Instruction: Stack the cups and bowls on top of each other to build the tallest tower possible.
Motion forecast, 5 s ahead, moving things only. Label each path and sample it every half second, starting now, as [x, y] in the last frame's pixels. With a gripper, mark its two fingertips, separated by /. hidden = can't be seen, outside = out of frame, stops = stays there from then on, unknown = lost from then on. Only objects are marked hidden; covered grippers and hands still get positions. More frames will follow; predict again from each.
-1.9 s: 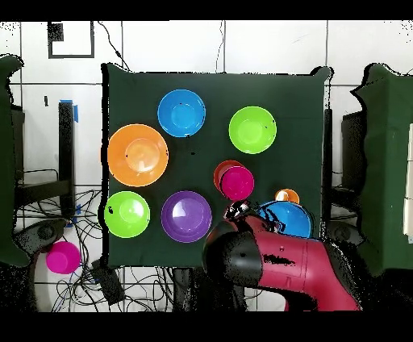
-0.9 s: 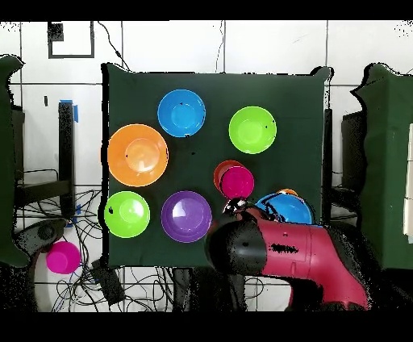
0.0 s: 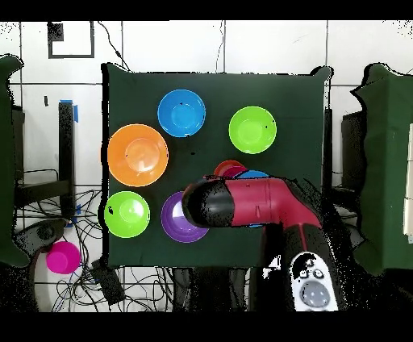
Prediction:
large blue bowl: [252, 199] [239, 185] [237, 185] [243, 185] [245, 185] [245, 186] [242, 186] [239, 187] [237, 188] [240, 189] [242, 190]
gripper: [230, 186]/[230, 186] [215, 174]/[215, 174] [218, 176]/[218, 176] [227, 176]/[227, 176] [232, 175]/[232, 175] [233, 176]/[233, 176] [230, 179]/[230, 179] [225, 182]/[225, 182] [223, 184]/[223, 184] [225, 185]/[225, 185] [226, 181]/[226, 181]

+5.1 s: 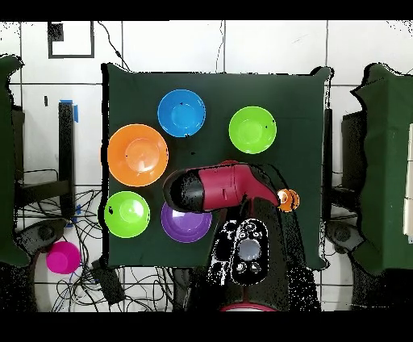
large blue bowl: [243, 190] [244, 190] [243, 190] [241, 189] [239, 188] [238, 187] [234, 186] [233, 186] [235, 188] [240, 191] [243, 192]
gripper: [226, 181]/[226, 181] [224, 182]/[224, 182] [222, 182]/[222, 182] [218, 180]/[218, 180] [216, 179]/[216, 179] [215, 178]/[215, 178] [211, 175]/[211, 175] [211, 174]/[211, 174] [214, 177]/[214, 177] [219, 179]/[219, 179] [221, 180]/[221, 180]

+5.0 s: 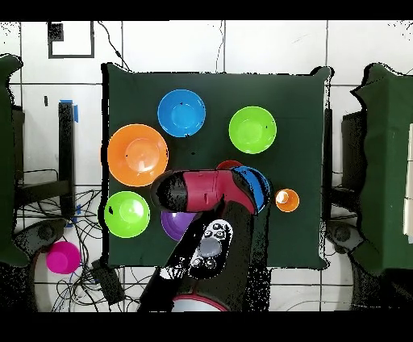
large blue bowl: [243, 192] [240, 191] [242, 190] [241, 190] [239, 188] stops
gripper: [221, 180]/[221, 180] [221, 177]/[221, 177] [224, 176]/[224, 176] [223, 175]/[223, 175] [220, 174]/[220, 174] [220, 174]/[220, 174] [220, 174]/[220, 174] [220, 174]/[220, 174] [218, 174]/[218, 174] [212, 173]/[216, 175] [208, 172]/[219, 177]

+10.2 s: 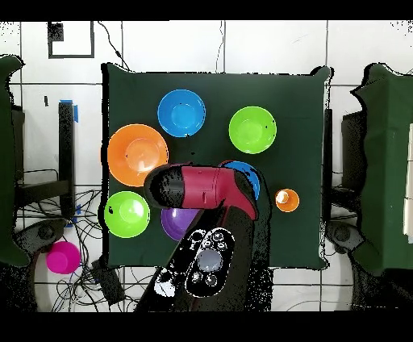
gripper: [211, 171]/[223, 177] [211, 171]/[223, 177] [210, 171]/[222, 177] [210, 172]/[222, 178] [206, 172]/[218, 178] [202, 177]/[214, 183] [203, 180]/[215, 186] [196, 180]/[208, 186] [176, 178]/[188, 185] [167, 165]/[179, 172] [161, 165]/[173, 172]

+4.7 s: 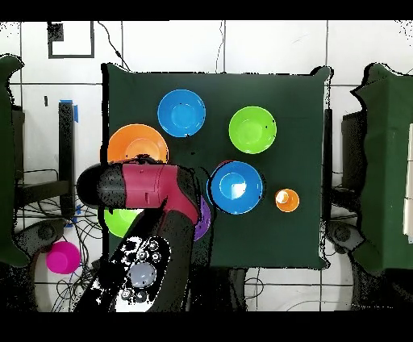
gripper: [165, 162]/[177, 168] [162, 168]/[173, 174] [163, 170]/[175, 176] [168, 169]/[180, 176] [175, 165]/[186, 173] [173, 163]/[184, 170] [159, 161]/[171, 167] [139, 166]/[150, 171] [144, 184]/[155, 188] [154, 205]/[166, 210] [162, 208]/[174, 214]

